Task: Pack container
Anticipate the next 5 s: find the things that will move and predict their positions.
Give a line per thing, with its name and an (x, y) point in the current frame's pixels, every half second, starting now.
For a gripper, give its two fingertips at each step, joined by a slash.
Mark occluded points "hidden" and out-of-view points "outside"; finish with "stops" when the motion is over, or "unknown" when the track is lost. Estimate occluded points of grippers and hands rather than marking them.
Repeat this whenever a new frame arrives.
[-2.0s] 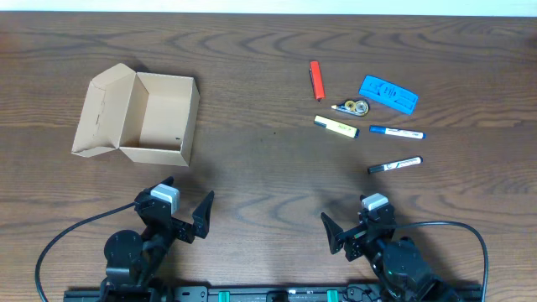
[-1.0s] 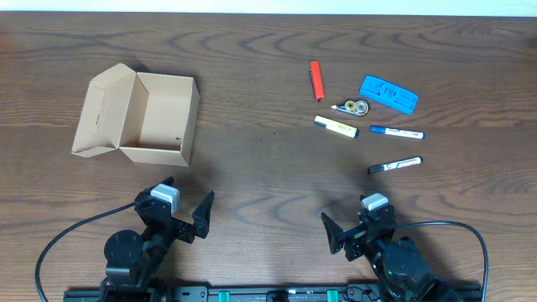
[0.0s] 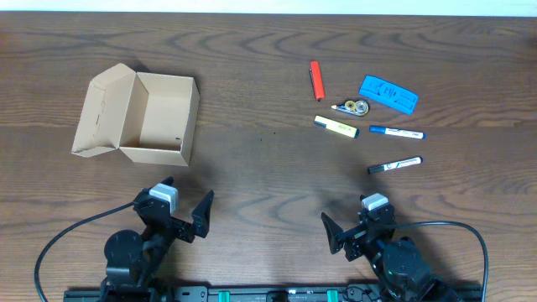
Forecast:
open cardboard box: (138, 115) (138, 115) (138, 115) (138, 115) (162, 108) (225, 98) (256, 123) (266, 127) stops
robot's left gripper: (173, 180)/(211, 193) (155, 146)/(198, 156) (169, 98)/(207, 107) (177, 117)/(206, 124) (192, 123)/(193, 124) (242, 147)/(242, 147) (257, 167)/(257, 168) (261, 148)/(259, 185) (238, 110)/(256, 144) (205, 124)/(234, 139) (216, 137)/(223, 139)

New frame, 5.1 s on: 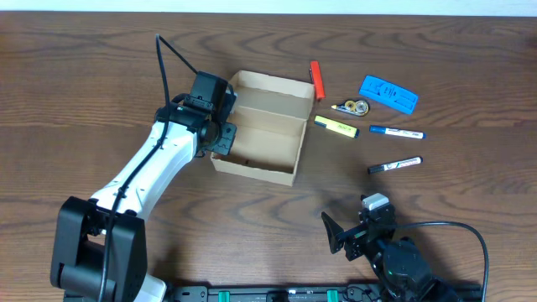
robot's left gripper: (219, 137)/(220, 137) (214, 135)/(214, 135) (195, 133)/(229, 136) (186, 127)/(224, 130) (161, 171)/(208, 187) (156, 188)/(202, 208) stops
robot's right gripper: (324, 215)/(361, 199) (324, 215)/(361, 199) (324, 215)/(361, 199) (324, 215)/(361, 199) (324, 215)/(361, 199) (324, 215)/(361, 199) (312, 230)/(343, 208) (312, 222)/(344, 201) (324, 180)/(366, 166) (339, 141)/(383, 127) (400, 91)/(442, 77)

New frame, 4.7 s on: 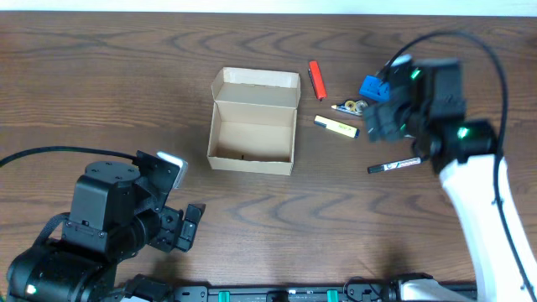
blue whiteboard eraser: (388, 94) (388, 94) (388, 94) (388, 93) (388, 94) (364, 82) (340, 70) (295, 99) (247, 143) (248, 146) (249, 148)
robot's right gripper: (368, 111)/(413, 96) (396, 92)/(432, 74) (382, 94)/(412, 74) (381, 97)/(408, 78) (379, 102)/(399, 89) (383, 102)/(398, 95) (376, 64)/(394, 53) (267, 122)/(276, 103) (245, 153)/(251, 135) (242, 158)/(249, 132) (248, 148)/(257, 121)

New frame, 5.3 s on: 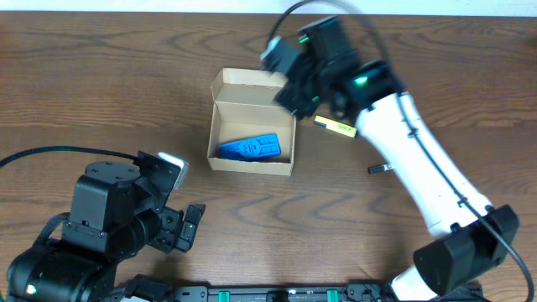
red stapler: hidden (317, 81) (317, 81) (317, 81) (318, 82) (323, 56) (271, 95) (249, 126) (250, 129) (252, 131) (255, 132)
robot's right gripper: (280, 97)/(301, 69) (321, 77)/(348, 65) (310, 89)/(334, 80) (310, 90)/(325, 84) (315, 89)/(321, 88) (325, 54)/(332, 52) (263, 105)/(268, 99) (253, 133)/(254, 127) (246, 131)/(246, 125) (245, 136)/(246, 120) (246, 120)/(249, 101)

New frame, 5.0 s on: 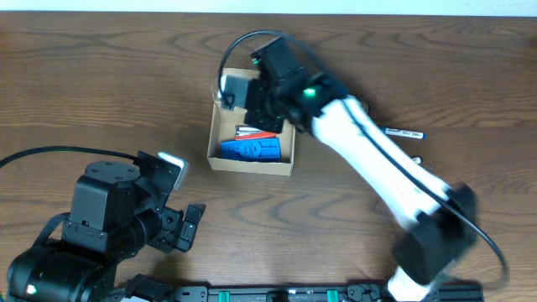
yellow highlighter: hidden (336, 127) (336, 127) (336, 127) (336, 127) (337, 124) (339, 114) (341, 103) (332, 95) (292, 118) (277, 140)
robot's right gripper: (247, 117)/(251, 98) (323, 98)/(335, 80) (368, 84)/(386, 70) (351, 98)/(369, 84) (330, 123)/(346, 107) (324, 135)/(339, 120) (325, 130)/(332, 123) (329, 133)/(334, 130) (327, 82)/(334, 79) (270, 115)/(277, 114) (275, 126)/(282, 126)

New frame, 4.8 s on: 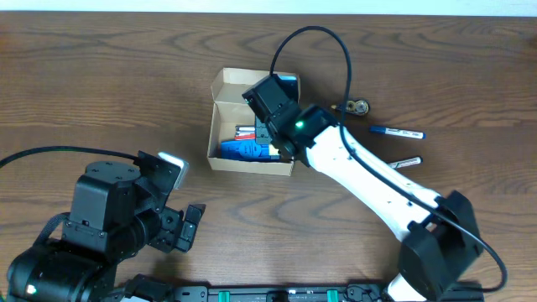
yellow highlighter: (274, 138) (282, 143) stops
correction tape dispenser: (352, 107) (352, 107) (352, 107) hidden (352, 107) (352, 107) (352, 107) (352, 107) (351, 107) (351, 105) (321, 78)
robot's right gripper: (271, 125)/(278, 125) (280, 126)/(287, 127) (274, 125)/(296, 127) (311, 93)/(346, 82) (357, 87)/(392, 64) (342, 109)/(366, 84) (342, 109)/(364, 84) (344, 115)/(364, 92) (346, 112)/(359, 98) (348, 109)/(359, 100) (343, 75)/(357, 65)

